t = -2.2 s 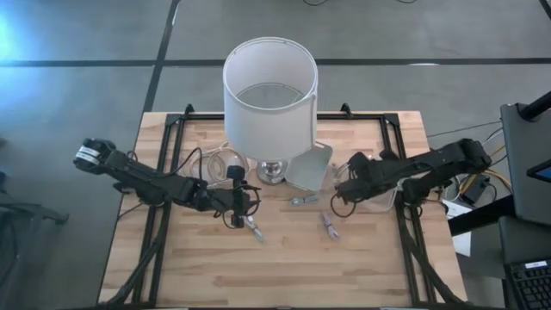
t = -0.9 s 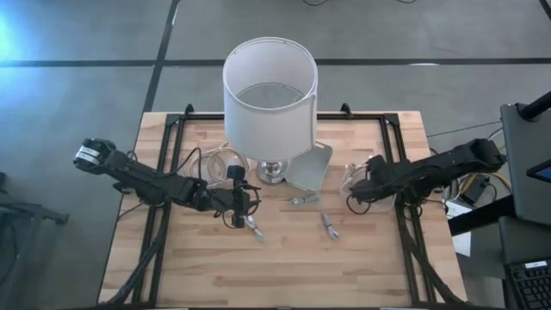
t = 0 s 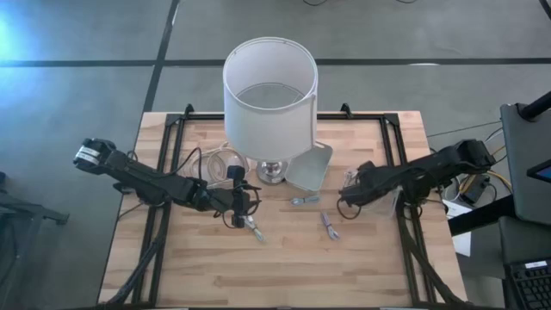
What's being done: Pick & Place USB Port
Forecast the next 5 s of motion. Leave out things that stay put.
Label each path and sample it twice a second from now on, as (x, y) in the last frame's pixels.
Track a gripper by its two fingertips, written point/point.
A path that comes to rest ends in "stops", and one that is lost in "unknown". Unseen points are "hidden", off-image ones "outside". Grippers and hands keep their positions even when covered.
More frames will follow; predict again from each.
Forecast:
robot's right gripper: (374, 187)/(380, 184) (362, 186)/(369, 182) (332, 212)/(337, 206) (328, 235)/(333, 230) (329, 230)/(334, 226) (330, 232)/(335, 228) (328, 233)/(331, 229) (320, 237)/(320, 237) (315, 210)/(315, 210) (315, 173)/(315, 173) (310, 171)/(310, 170)

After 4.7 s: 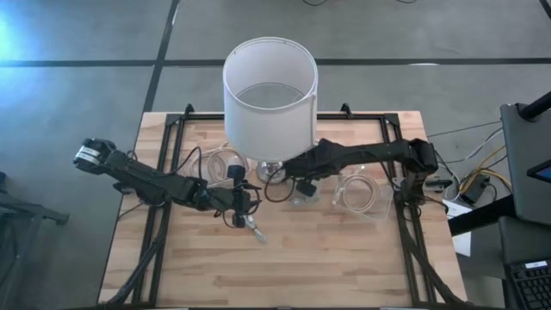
robot's left gripper: (261, 187)/(262, 198) (261, 187)/(262, 199) (261, 187)/(262, 199) (259, 196)/(259, 207) (253, 208)/(251, 220) stops
robot's right gripper: (313, 168)/(313, 168) (313, 172)/(313, 171) (310, 176)/(311, 172) (304, 185)/(306, 179) (299, 214)/(300, 208) (300, 213)/(300, 207) (300, 203)/(300, 197) (300, 204)/(300, 199) (302, 202)/(302, 199) (302, 202)/(302, 202) (305, 183)/(305, 183)

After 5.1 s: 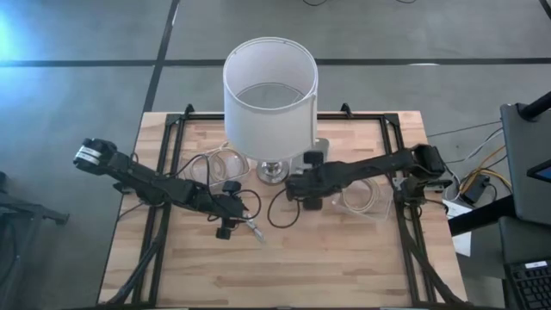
robot's left gripper: (249, 210)/(247, 221) (249, 210)/(247, 221) (249, 210)/(247, 221) (249, 210)/(247, 221) (250, 215)/(248, 226) (252, 220)/(251, 225) (260, 206)/(260, 209) (272, 203)/(272, 205) (274, 200)/(274, 203) stops
robot's right gripper: (306, 177)/(306, 177) (305, 164)/(305, 164) (307, 160)/(307, 156) (302, 164)/(303, 158) (297, 182)/(298, 177) (293, 199)/(294, 193) (283, 213)/(282, 204) (283, 213)/(283, 204) (283, 211)/(283, 205) (284, 208)/(284, 207) (289, 209)/(289, 209)

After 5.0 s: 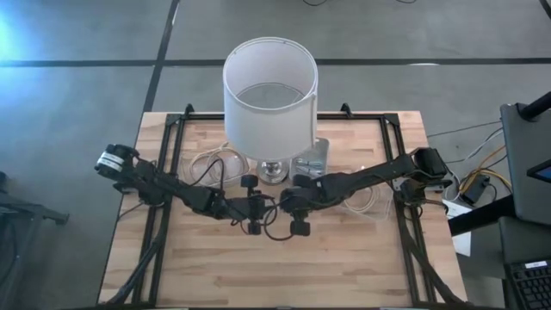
robot's left gripper: (274, 197)/(275, 204) (272, 200)/(273, 209) (273, 198)/(275, 207) (270, 199)/(273, 210) (273, 208)/(274, 209) (277, 205)/(277, 207) (274, 211)/(274, 213) (279, 210)/(279, 212) (279, 210)/(279, 212) (279, 206)/(279, 213) (278, 204)/(279, 214)
robot's right gripper: (289, 209)/(289, 209) (291, 210)/(291, 209) (291, 213)/(291, 207) (291, 214)/(291, 207) (290, 217)/(289, 210) (293, 217)/(292, 208) (293, 216)/(292, 208) (293, 216)/(292, 208) (292, 213)/(292, 211) (293, 211)/(293, 209) (305, 193)/(305, 192)

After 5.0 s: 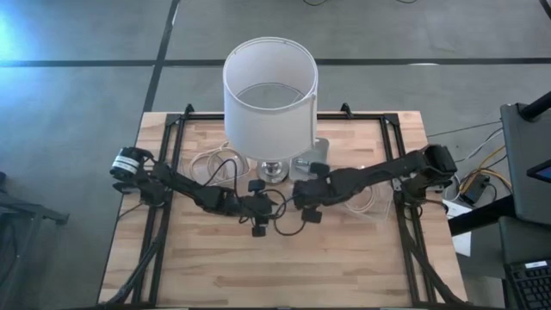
table lamp with white shade: (270, 108) (270, 108) (273, 106) (273, 106) (273, 106) (273, 106) (270, 107) (276, 112) (294, 124) (316, 122) (326, 119)
coiled white cable: (358, 192) (358, 192) (358, 192) (358, 192) (358, 192) (358, 192) (358, 192) (360, 193) (370, 197) (373, 200) (374, 201)
robot's left gripper: (278, 204)/(279, 214) (278, 204)/(278, 214) (277, 204)/(278, 214) (277, 204)/(278, 214) (277, 204)/(278, 214) (277, 201)/(278, 211) (266, 190)/(268, 198) (255, 184)/(256, 190) (243, 175)/(245, 180) (236, 162)/(239, 167) (224, 155)/(227, 160)
robot's right gripper: (305, 193)/(305, 192) (315, 160)/(315, 159) (315, 153)/(315, 152) (315, 154)/(315, 153) (318, 156)/(320, 152) (317, 156)/(319, 151) (313, 165)/(315, 161) (322, 170)/(323, 167) (323, 180)/(324, 177) (317, 183)/(318, 181) (317, 194)/(318, 191)

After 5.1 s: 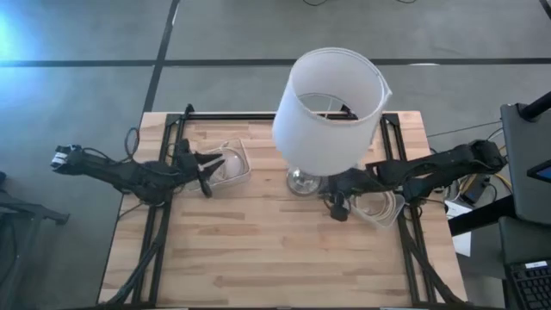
robot's left gripper: (221, 153)/(224, 158) (210, 156)/(212, 161) (208, 167)/(209, 173) (214, 176)/(215, 181) stops
robot's right gripper: (318, 197)/(318, 194) (336, 205)/(335, 202) (347, 201)/(346, 198) (351, 201)/(350, 198) (352, 201)/(352, 198) (349, 191)/(349, 188) stops

